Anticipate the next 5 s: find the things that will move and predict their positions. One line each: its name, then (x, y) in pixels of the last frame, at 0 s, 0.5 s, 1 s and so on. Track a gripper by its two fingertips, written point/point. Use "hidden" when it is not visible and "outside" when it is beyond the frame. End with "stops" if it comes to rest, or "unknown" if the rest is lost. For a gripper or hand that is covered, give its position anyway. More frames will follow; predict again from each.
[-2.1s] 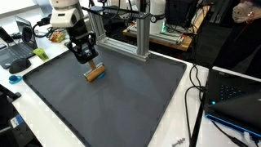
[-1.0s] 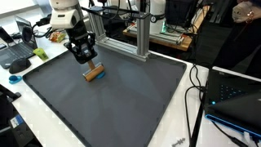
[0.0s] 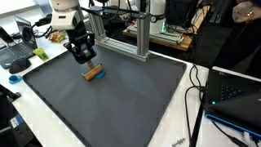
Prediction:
wooden roller: (91, 69) (91, 68) (92, 69) (93, 70) (95, 71) (96, 71) (97, 71) (98, 71) (98, 70) (96, 65) (94, 57)
gripper: (83, 59)/(90, 55) (83, 59)/(90, 55) (84, 60)/(91, 55) (86, 61)/(92, 56) (88, 61)/(93, 56) (89, 61)/(94, 56) (90, 61)/(95, 56) (91, 61)/(96, 56) (89, 59)/(95, 54) (85, 51)/(93, 48) (84, 38)/(94, 34)

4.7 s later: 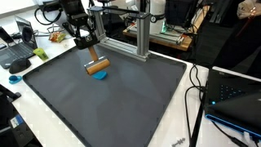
wooden roller: (95, 61) (94, 53) (91, 52) (89, 51) (91, 57) (95, 63) (96, 67) (95, 69) stops
gripper: (85, 45)/(94, 42) (82, 34)/(92, 32) (80, 32)/(90, 31) (78, 34)/(88, 34) (81, 40)/(90, 41) (85, 49)/(93, 50) (87, 52)/(94, 54) (88, 54)/(94, 57) stops

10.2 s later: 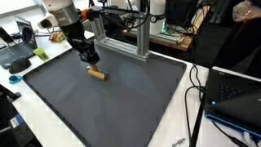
wooden roller: (96, 71) (95, 72) (95, 72) (96, 72) (96, 71) (98, 70) (100, 68) (100, 67) (100, 67) (100, 68) (95, 72)

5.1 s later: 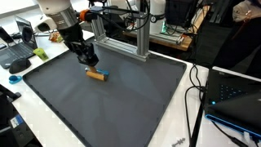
wooden roller: (95, 73) (94, 73) (96, 72) (101, 67) (104, 62) (105, 55) (105, 42) (117, 31) (123, 26) (124, 28) (125, 30)
gripper: (84, 60)/(91, 62) (84, 60)/(91, 62) (85, 59)/(92, 61) (89, 56)/(96, 57) (94, 54)/(101, 55) (94, 45)/(100, 46) (95, 26)/(101, 28) (110, 12)/(116, 14) (118, 6)/(124, 8) (119, 8)/(125, 10) (120, 12)/(127, 13)

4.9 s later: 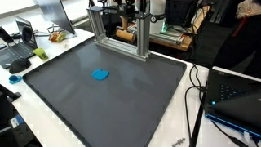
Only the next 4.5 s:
gripper: (120, 12)/(127, 13) (121, 11)/(128, 13) (122, 11)/(129, 12) (125, 10)/(132, 11) (123, 8)/(135, 10) (122, 6)/(135, 9) (121, 3)/(134, 6) outside outside outside/(114, 0)

